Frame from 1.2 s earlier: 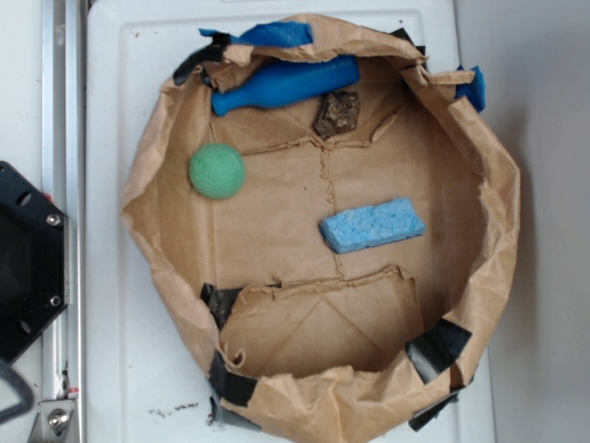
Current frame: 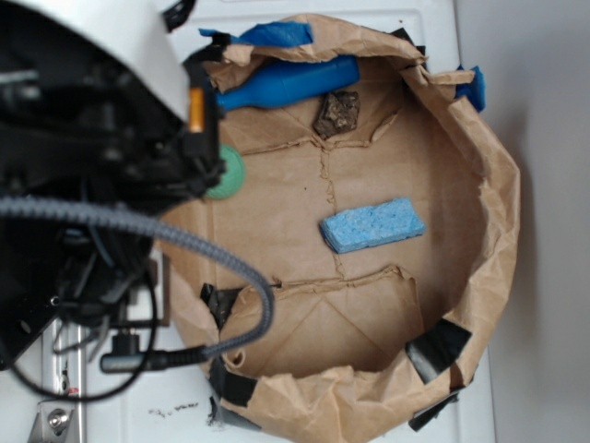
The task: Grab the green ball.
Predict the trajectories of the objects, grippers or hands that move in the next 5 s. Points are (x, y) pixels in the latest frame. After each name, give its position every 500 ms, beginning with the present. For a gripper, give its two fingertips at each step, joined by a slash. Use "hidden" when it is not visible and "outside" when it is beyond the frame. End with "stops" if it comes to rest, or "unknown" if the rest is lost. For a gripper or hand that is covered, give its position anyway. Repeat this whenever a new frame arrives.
robot's right gripper: (162, 162)/(157, 299) (166, 162)/(161, 299) (253, 140)/(248, 261) (296, 139)/(285, 235) (277, 152)/(263, 238) (255, 154)/(240, 240) (232, 147)/(220, 228) (227, 154)/(214, 231) (235, 161)/(226, 228) (234, 170)/(227, 219) (250, 172)/(245, 224)

